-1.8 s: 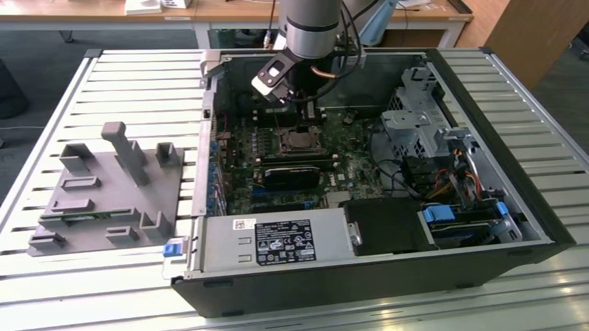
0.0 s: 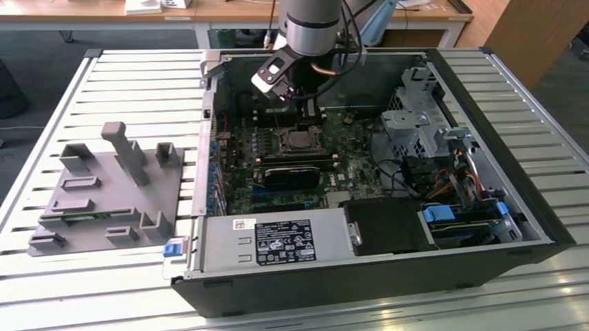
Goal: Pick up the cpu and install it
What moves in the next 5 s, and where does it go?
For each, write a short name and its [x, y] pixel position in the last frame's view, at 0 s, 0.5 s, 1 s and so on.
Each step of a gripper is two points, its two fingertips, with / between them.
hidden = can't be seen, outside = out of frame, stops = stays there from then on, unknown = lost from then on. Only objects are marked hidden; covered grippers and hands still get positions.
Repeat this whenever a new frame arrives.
gripper: [302, 136]/[302, 136] [302, 135]/[302, 135] [302, 134]/[302, 134] [302, 131]/[302, 131] [302, 130]/[302, 130] [302, 128]/[302, 128] [302, 127]/[302, 127] [303, 123]/[303, 123] [304, 116]/[304, 116] stops

